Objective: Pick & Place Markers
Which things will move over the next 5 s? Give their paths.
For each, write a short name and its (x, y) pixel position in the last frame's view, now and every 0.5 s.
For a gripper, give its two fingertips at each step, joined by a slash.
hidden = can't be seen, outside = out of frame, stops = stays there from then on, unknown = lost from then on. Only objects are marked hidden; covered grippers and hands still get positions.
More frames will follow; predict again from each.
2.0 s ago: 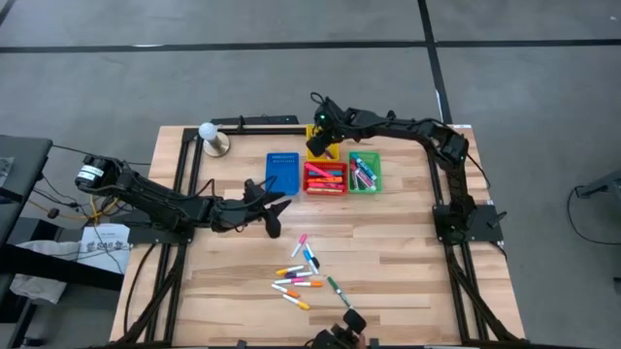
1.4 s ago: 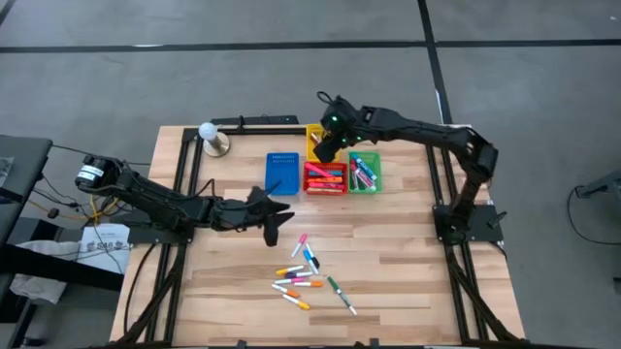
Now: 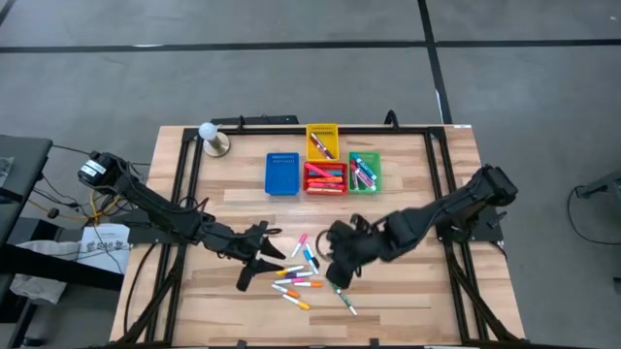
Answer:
green-capped marker: (342, 296) hidden hidden hidden hidden hidden hidden hidden hidden (300, 214) hidden
robot's left gripper: (287, 259)/(284, 269) (285, 264)/(282, 273) (285, 264)/(282, 273) (285, 264)/(282, 273) (285, 264)/(282, 273) (283, 258)/(281, 267) (283, 258)/(281, 267) (283, 258)/(282, 267) (284, 255)/(283, 264) (284, 252)/(283, 261) (284, 234)/(286, 242)
robot's right gripper: (328, 255)/(331, 250) (333, 285)/(336, 281) (335, 290)/(339, 285) (332, 293)/(341, 282) (337, 295)/(345, 285) (341, 292)/(344, 288) (341, 290)/(343, 289) (335, 270)/(336, 268) (314, 241)/(315, 240) (294, 221)/(295, 220) (295, 181)/(297, 179)

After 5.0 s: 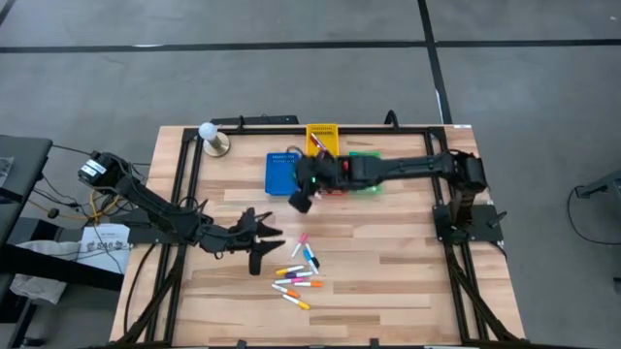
robot's left gripper: (284, 234)/(286, 242) (286, 207)/(289, 214) (284, 186)/(289, 191) (283, 182)/(288, 187) (283, 182)/(288, 187) (285, 187)/(289, 192) (286, 200)/(289, 205) (271, 233)/(270, 238) (263, 256)/(261, 260) (269, 271)/(268, 276) (297, 241)/(298, 245)
robot's right gripper: (295, 181)/(297, 179) (312, 135)/(314, 134) (318, 122)/(319, 121) (320, 133)/(321, 131) (315, 137)/(317, 136) (315, 138)/(317, 136) (317, 139)/(323, 133) (319, 145)/(327, 138) (322, 221)/(330, 213) (340, 225)/(350, 220) (361, 205)/(369, 198)

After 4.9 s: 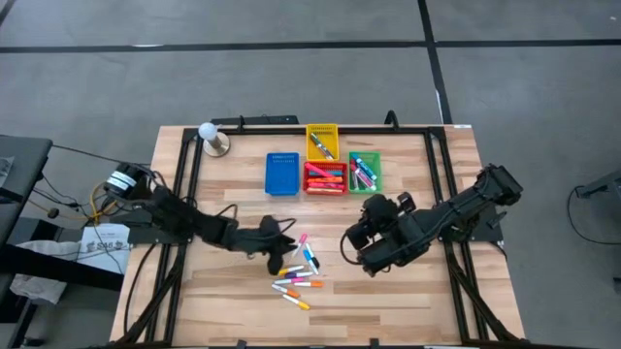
robot's right gripper: (363, 208)/(372, 202) (360, 185)/(367, 178) (369, 189)/(371, 187) (347, 236)/(347, 234) (343, 238)/(344, 236) (343, 237)/(344, 236) (343, 235)/(343, 233) (342, 232)/(343, 231) (343, 234)/(343, 233) (346, 242)/(346, 241) (346, 241)/(346, 241)

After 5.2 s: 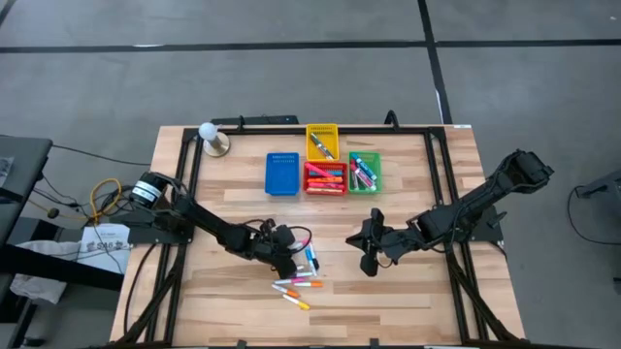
pink-capped white marker: (299, 244) (298, 243) (296, 214) (285, 185) (278, 166) (280, 175) stops
robot's left gripper: (291, 243)/(294, 249) (292, 244)/(293, 245) (295, 229)/(296, 231) (282, 182)/(283, 183) (273, 171)/(275, 172) (275, 175)/(279, 177) (279, 184)/(286, 189) (286, 236)/(288, 246) (274, 277)/(272, 288) (279, 281)/(278, 291) (280, 281)/(279, 292)
robot's right gripper: (346, 241)/(346, 241) (347, 241)/(347, 240) (347, 240)/(347, 240) (346, 234)/(346, 233) (344, 213)/(345, 213) (344, 203)/(345, 202) (344, 207)/(344, 206) (345, 224)/(345, 223) (349, 237)/(349, 237) stops

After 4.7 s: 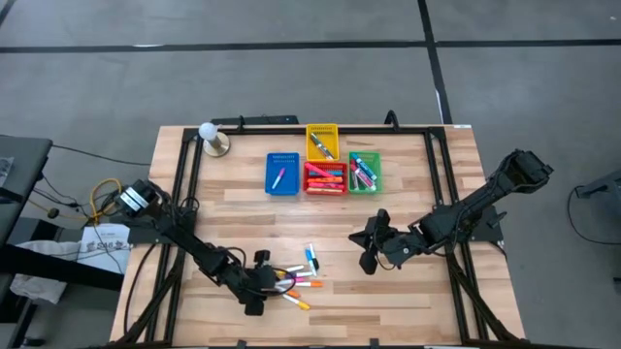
robot's right gripper: (349, 237)/(349, 237) (350, 237)/(350, 237) (350, 237)/(350, 236) (350, 235)/(350, 235) (348, 228)/(348, 227) (348, 229)/(349, 229) (349, 233)/(350, 233) (348, 228)/(349, 227) stops

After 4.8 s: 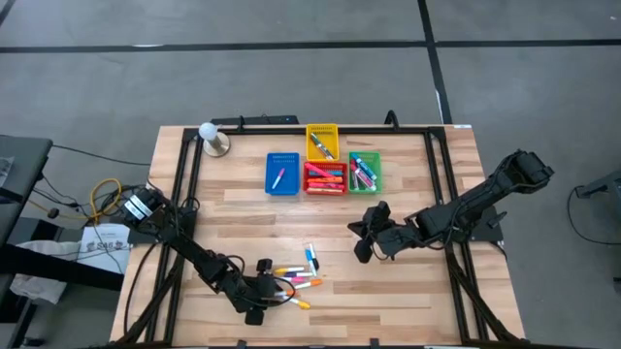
orange-capped white marker: (282, 293) (283, 284) (284, 258) (284, 189) hidden (281, 165) (280, 178) stops
robot's left gripper: (279, 291)/(277, 301) (279, 294)/(278, 296) (284, 255)/(284, 258) (282, 177)/(284, 179) (284, 160)/(284, 160) (299, 211)/(299, 213) (290, 254)/(290, 259) (283, 255)/(283, 260) (276, 255)/(276, 260) (279, 250)/(280, 255) (278, 257)/(278, 261)
robot's right gripper: (348, 226)/(348, 225) (348, 226)/(348, 225) (348, 226)/(348, 225) (354, 225)/(355, 225) (354, 216)/(355, 215) (351, 220)/(351, 220) (344, 230)/(344, 229) (341, 233)/(341, 232) (336, 230)/(336, 229) (323, 240)/(323, 239) (311, 244)/(312, 243)

